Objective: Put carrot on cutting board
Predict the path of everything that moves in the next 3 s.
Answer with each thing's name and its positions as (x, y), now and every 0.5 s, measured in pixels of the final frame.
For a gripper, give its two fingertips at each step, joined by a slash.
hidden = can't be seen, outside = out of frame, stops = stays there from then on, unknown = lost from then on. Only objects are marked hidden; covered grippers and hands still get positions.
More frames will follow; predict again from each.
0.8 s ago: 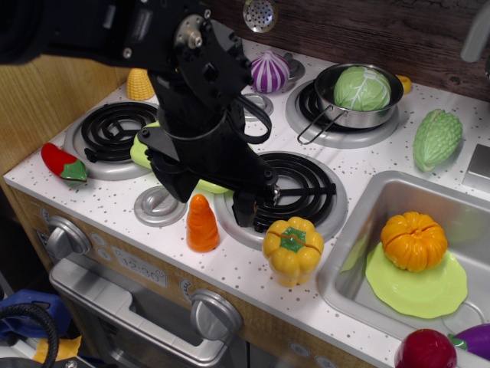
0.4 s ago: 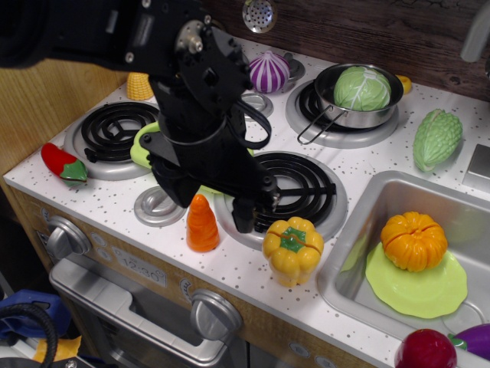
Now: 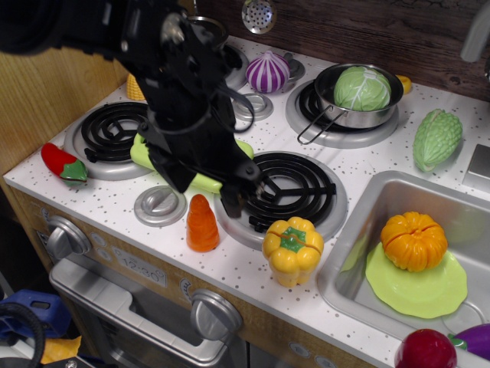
orange toy carrot: (202, 226) (202, 226) (202, 226) (201, 226) (197, 219) (187, 145) (195, 132)
black robot gripper: (181, 192)/(234, 216) (182, 189)/(230, 211) (180, 208)/(228, 229) (180, 222)/(217, 239) (176, 224)/(207, 238) (169, 148)/(197, 164) (177, 134)/(202, 149)

